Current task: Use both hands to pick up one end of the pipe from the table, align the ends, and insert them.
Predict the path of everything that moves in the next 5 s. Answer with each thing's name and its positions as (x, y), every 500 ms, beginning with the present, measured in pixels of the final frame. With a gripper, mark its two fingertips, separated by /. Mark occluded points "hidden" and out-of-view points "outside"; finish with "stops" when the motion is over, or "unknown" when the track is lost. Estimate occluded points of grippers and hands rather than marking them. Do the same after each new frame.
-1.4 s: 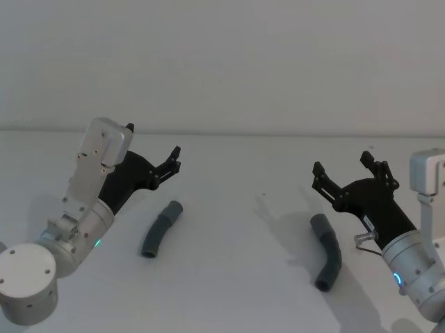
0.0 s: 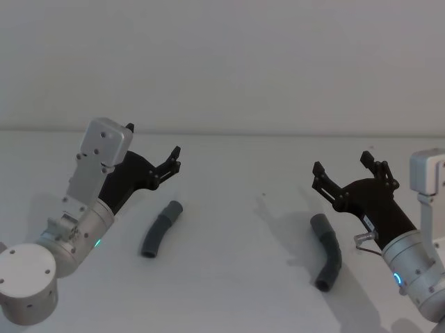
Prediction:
robot's left gripper: (134, 126)/(177, 150) (134, 126)/(177, 150) (134, 126)/(177, 150) (135, 128)/(178, 152) (138, 150)/(181, 175) (136, 176)/(179, 200) (134, 191)/(177, 213) (131, 204)/(174, 223) (133, 207)/(173, 227) (138, 205)/(177, 225) (142, 204)/(181, 224)

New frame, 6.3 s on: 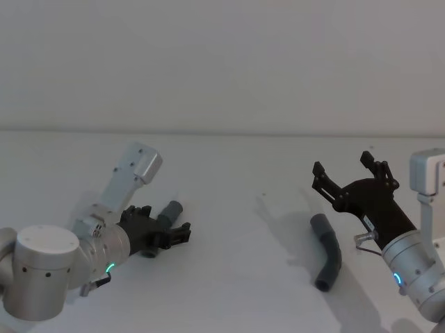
robot's left gripper: (150, 210)/(187, 228) (158, 214)/(179, 224) (161, 216)/(174, 223) stops
robot's right gripper: (318, 163)/(364, 152) (318, 163)/(364, 152) (318, 163)/(364, 152) (316, 165)/(363, 153) (307, 194)/(351, 177) (309, 234)/(353, 216) (309, 244)/(353, 227) (302, 246)/(345, 232) (301, 244)/(344, 233) (300, 244)/(343, 234) (304, 243)/(337, 236)

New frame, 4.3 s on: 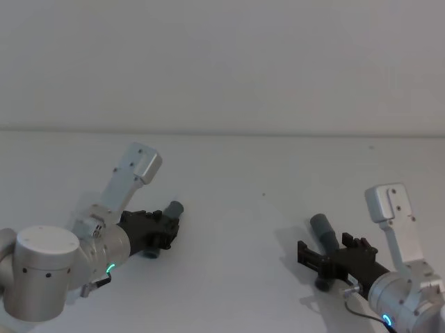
gray hose with white connector: (164, 226) (164, 226) (164, 226) (164, 226) (165, 225) (167, 216) (173, 197) (182, 192) (187, 196) (191, 202) (193, 213)
gray hose with open socket: (328, 252) (325, 252) (321, 253) (320, 254) (319, 253) (315, 243) (313, 219) (312, 215) (313, 228) (314, 244) (312, 247)
robot's left gripper: (161, 216)/(175, 223) (161, 216)/(175, 223) (161, 216)/(175, 223) (161, 216)/(175, 223) (161, 216)/(175, 222) (163, 207)/(177, 214) (172, 185)/(185, 194) (184, 181)/(195, 192) (192, 182)/(199, 196) (191, 191)/(196, 206) (193, 206)/(196, 222)
robot's right gripper: (301, 243)/(343, 233) (301, 244)/(341, 235) (309, 242)/(331, 238) (317, 242)/(325, 240) (317, 242)/(325, 240) (311, 233)/(319, 230) (307, 204)/(314, 201) (302, 202)/(308, 197) (304, 223)/(308, 216) (308, 241)/(312, 231) (306, 244)/(309, 234)

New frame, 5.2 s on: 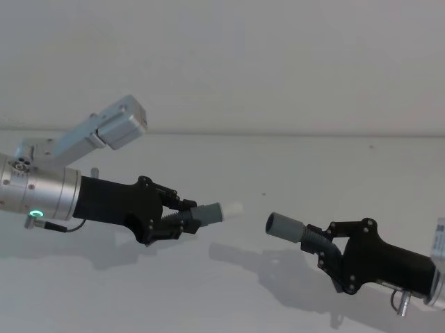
gray hose with white connector: (194, 219) (196, 225) (198, 230) (201, 232) (200, 234) (197, 236) (196, 233) (195, 231) stops
gray hose with open socket: (310, 246) (304, 244) (300, 244) (297, 243) (295, 245) (293, 247) (293, 247) (292, 247) (291, 246) (290, 246) (288, 245)
robot's left gripper: (195, 211)/(197, 226) (198, 217)/(200, 233) (201, 221)/(202, 236) (205, 224)/(207, 239) (204, 226)/(205, 241) (200, 228)/(201, 243) (199, 228)/(200, 243) (198, 223)/(200, 238) stops
robot's right gripper: (303, 241)/(306, 230) (295, 239)/(299, 229) (293, 241)/(297, 231) (290, 240)/(294, 230) (289, 242)/(292, 232) (286, 244)/(290, 234) (285, 245)/(289, 235) (285, 245)/(288, 235) (284, 244)/(288, 234) (283, 241)/(286, 232) (281, 243)/(284, 233)

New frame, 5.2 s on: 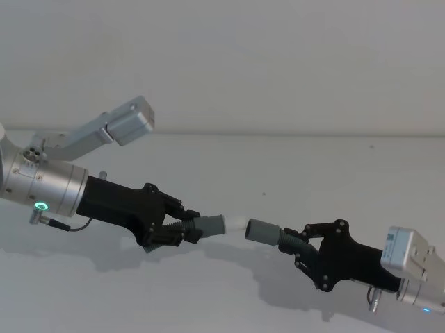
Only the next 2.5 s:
gray hose with white connector: (195, 229) (195, 231) (195, 233) (195, 235) stops

